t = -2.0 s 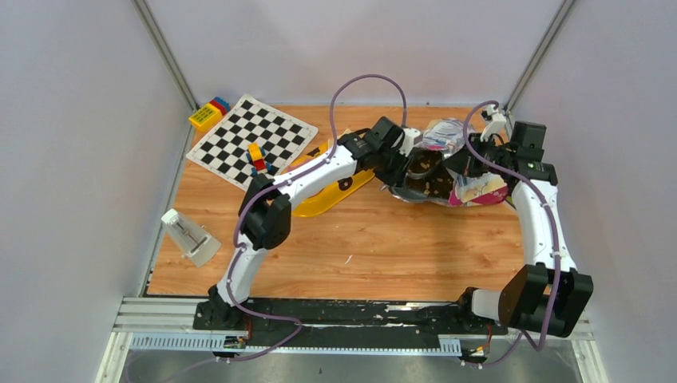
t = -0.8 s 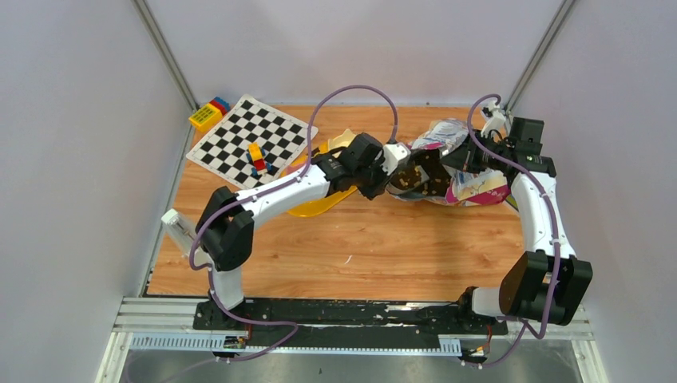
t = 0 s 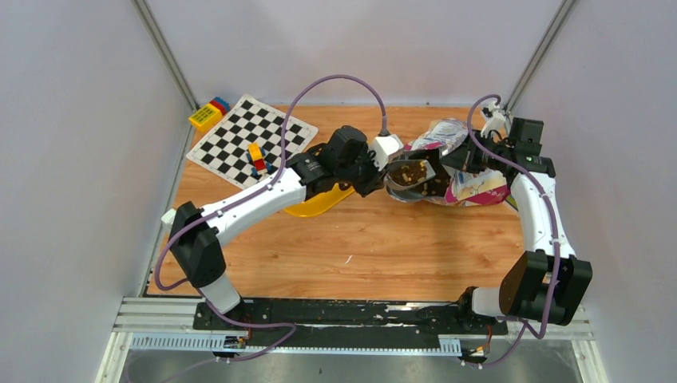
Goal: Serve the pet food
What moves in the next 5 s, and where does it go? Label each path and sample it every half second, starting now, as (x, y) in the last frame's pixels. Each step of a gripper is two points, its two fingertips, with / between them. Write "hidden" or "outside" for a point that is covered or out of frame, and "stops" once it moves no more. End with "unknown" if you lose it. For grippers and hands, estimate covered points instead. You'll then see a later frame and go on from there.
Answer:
metal scoop: (406, 175) (375, 157) (331, 157) (294, 165) (290, 184) (287, 191) (288, 185) (292, 181) (289, 176) stops
robot's left gripper: (381, 181)/(384, 186) (355, 169)/(358, 174) (307, 165)/(311, 169) (271, 180)/(275, 183) (266, 196)/(271, 200) (265, 199)/(269, 203) (268, 192)/(272, 196) (273, 182)/(276, 186) (271, 176)/(275, 180) stops

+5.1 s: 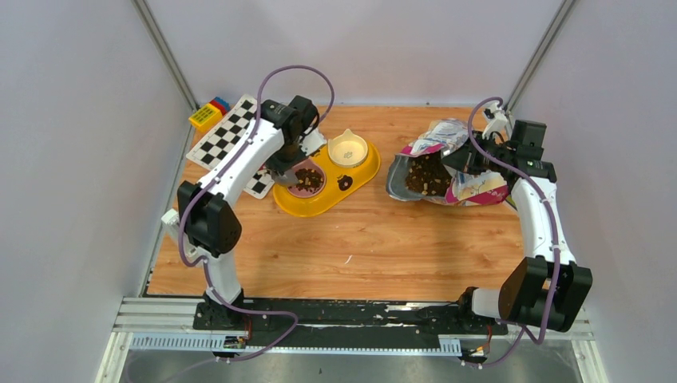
metal scoop: (287, 176) (315, 163) (366, 163) (401, 173) (414, 179) hidden hidden (421, 195) (417, 194) (412, 193) (408, 193)
robot's left gripper: (271, 173)/(274, 177) (284, 163)/(288, 167) (347, 172)/(350, 177) (382, 176)/(385, 181) (394, 179)/(396, 184) (384, 191)/(388, 195) (389, 192)/(393, 196) (396, 197)/(400, 200) (410, 197)/(414, 199) (401, 197)/(405, 200) (385, 200)/(388, 203)
robot's right gripper: (443, 160)/(443, 160) (441, 161)/(442, 161) (447, 158)/(448, 158) (457, 151)/(458, 151) (451, 160)/(452, 160) (431, 184)/(431, 184) (429, 187)/(429, 186) (430, 188)/(431, 187) (435, 185)/(435, 185) (433, 187)/(434, 187) (429, 190)/(430, 190)

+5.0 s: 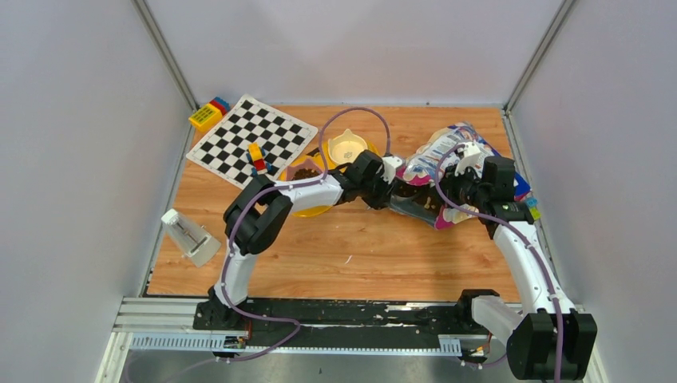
metal scoop: (407, 193) (404, 193) (403, 193) (398, 193) (392, 193) (386, 193) (380, 193) (364, 177) (348, 161) (341, 154) (339, 152)
robot's left gripper: (385, 201)/(388, 204) (382, 200)/(386, 204) (381, 195)/(384, 199) (379, 203)/(381, 208) (369, 204)/(371, 209) (358, 202)/(361, 207) (353, 200)/(356, 205) (337, 186)/(340, 190) (325, 174)/(328, 177) (321, 163)/(325, 166) (318, 163)/(321, 166)

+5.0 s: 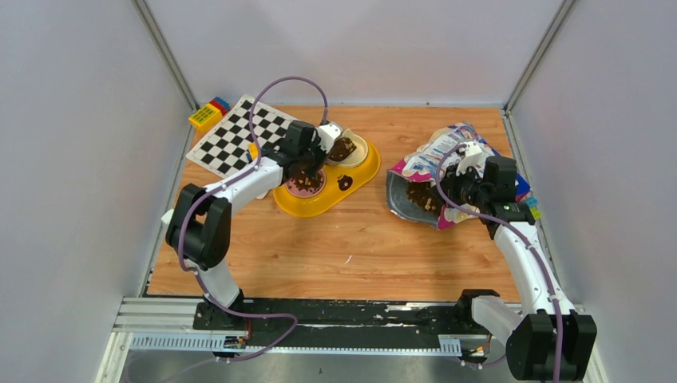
metal scoop: (338, 151) (341, 149) (344, 149) (345, 150) (348, 148) (351, 146) (352, 145) (352, 144) (352, 144) (349, 145) (344, 147)
robot's left gripper: (318, 162)/(321, 165) (321, 159)/(324, 162) (323, 158)/(327, 161) (326, 159)/(330, 162) (328, 158)/(333, 163) (329, 164)/(332, 166) (329, 163)/(331, 165) (329, 162)/(332, 166) (331, 164)/(331, 164) (325, 163)/(325, 163) (321, 162)/(321, 162)

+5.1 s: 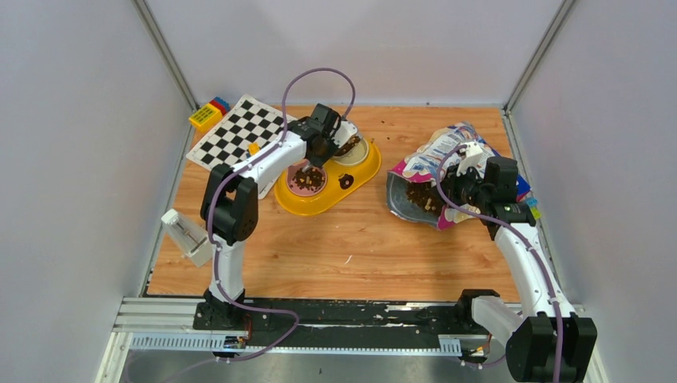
metal scoop: (343, 147) (341, 146) (341, 147) (340, 149) (338, 149) (338, 149) (338, 146) (337, 143) (336, 141) stops
robot's left gripper: (320, 162)/(320, 162) (317, 160)/(317, 160) (316, 160)/(316, 160) (316, 165)/(316, 165) (318, 160)/(318, 160) (315, 160)/(315, 160) (314, 155)/(314, 155) (316, 154)/(316, 154) (316, 147)/(316, 147) stops

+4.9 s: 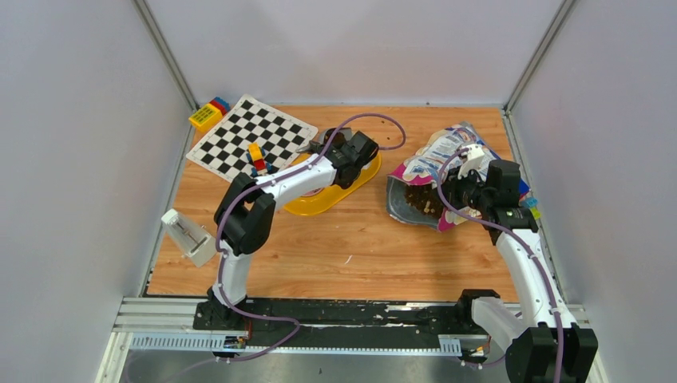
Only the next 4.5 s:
robot's left gripper: (312, 147)/(312, 147) (311, 147)/(311, 147) (316, 146)/(316, 146) (318, 145)/(318, 145) (318, 146)/(318, 146) (319, 144)/(319, 144) (320, 142)/(320, 142) (314, 137)/(314, 137) (317, 130)/(317, 130) (311, 163)/(311, 163)

